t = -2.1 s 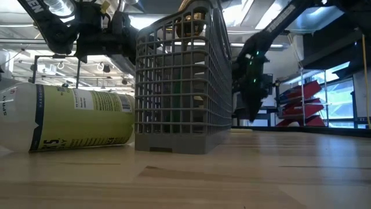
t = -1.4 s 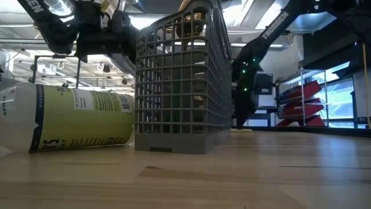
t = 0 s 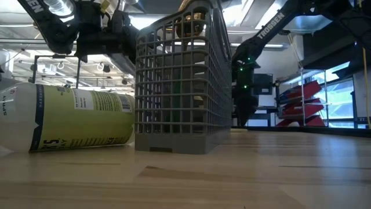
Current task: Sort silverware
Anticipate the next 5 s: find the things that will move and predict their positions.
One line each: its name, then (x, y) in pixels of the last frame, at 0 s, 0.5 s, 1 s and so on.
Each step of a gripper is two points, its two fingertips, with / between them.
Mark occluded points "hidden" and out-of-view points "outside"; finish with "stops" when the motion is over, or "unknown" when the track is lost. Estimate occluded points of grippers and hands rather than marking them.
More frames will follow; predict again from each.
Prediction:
cream-handled knife: (254, 131) (254, 131) (254, 131) (254, 131) (254, 131) (256, 128) (260, 122) (258, 106) (247, 77) (239, 48) (233, 26)
robot's right gripper: (243, 127)/(242, 126) (235, 129)/(235, 129) (237, 132)/(237, 132) (240, 132)/(240, 132) (241, 133)/(241, 132) (241, 127)/(240, 128) (247, 124)/(247, 125) (249, 107)/(249, 107) (248, 76)/(247, 76) (226, 37)/(225, 37) (217, 17)/(215, 15)

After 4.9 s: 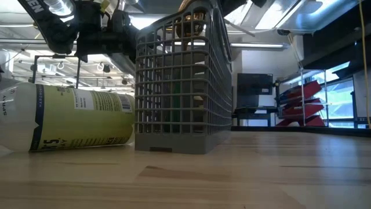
robot's left gripper: (162, 42)/(161, 39) (162, 41)/(161, 38) (162, 41)/(161, 39) (162, 46)/(161, 43) (161, 56)/(160, 53) stops
robot's right gripper: (219, 17)/(218, 16) (202, 16)/(199, 14) (196, 6)/(193, 4) (191, 6)/(188, 3) (189, 14)/(186, 11) (192, 16)/(187, 12) (196, 19)/(191, 16) (196, 19)/(191, 15) (196, 19)/(191, 15) (197, 21)/(192, 17) (200, 23)/(188, 14)

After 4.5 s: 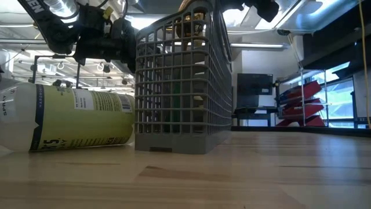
robot's left gripper: (161, 55)/(160, 52) (161, 55)/(160, 52) (156, 34)/(154, 31) (152, 64)/(152, 63) (174, 100)/(175, 99) (181, 118)/(181, 117) (183, 112)/(184, 112) (182, 113)/(182, 112) (182, 131)/(183, 130) (182, 132)/(183, 132) (180, 133)/(180, 133)
robot's right gripper: (197, 21)/(192, 17) (200, 23)/(188, 14) outside (255, 0)/outside (273, 15)/(268, 9) (276, 26)/(271, 20) stops

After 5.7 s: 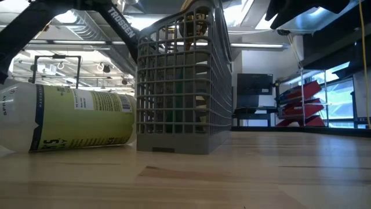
robot's left gripper: (180, 133)/(180, 133) (180, 132)/(180, 133) (181, 123)/(182, 124) (182, 122)/(183, 123) (184, 134)/(185, 135) (183, 135)/(183, 135) (180, 133)/(180, 134) (171, 130)/(171, 131) (157, 104)/(157, 104) (141, 71)/(141, 72) (139, 49)/(138, 50)

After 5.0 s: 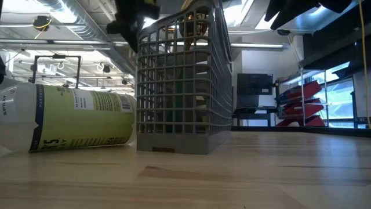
gold utensil with green handle: hidden hidden hidden hidden (181, 30) (182, 39) (178, 66) (177, 73) (177, 73) (177, 73) (174, 73)
robot's left gripper: (139, 49)/(138, 50) (151, 22)/(149, 24) outside (185, 4)/(181, 7) (185, 25)/(181, 28) (186, 26)/(179, 31) (189, 21)/(176, 29) outside (129, 9)/(124, 13) (114, 43)/(111, 45) (110, 45)/(108, 43)
robot's right gripper: (273, 25)/(268, 19) (272, 25)/(267, 18) (271, 21)/(271, 15) (275, 37)/(277, 32) (277, 49)/(279, 43) (278, 50)/(279, 44) (278, 50)/(279, 44) (265, 42)/(265, 37) outside (185, 18)/(178, 16) (178, 30)/(173, 29)

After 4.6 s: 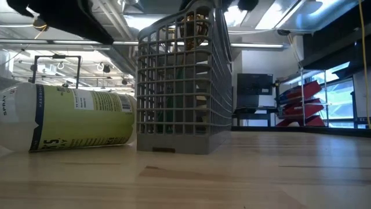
robot's left gripper: (114, 41)/(111, 41) (110, 45)/(108, 43) (113, 45)/(111, 43) (134, 65)/(133, 64) (154, 74)/(153, 73) stops
robot's right gripper: (183, 26)/(177, 24) (178, 25)/(173, 25) (173, 3)/(172, 11) (170, 11)/(168, 19) (176, 21)/(174, 25) (168, 21)/(167, 25) (171, 24)/(169, 29) (168, 37)/(166, 38) (168, 38)/(167, 38) (169, 38)/(167, 37) (177, 31)/(175, 31)

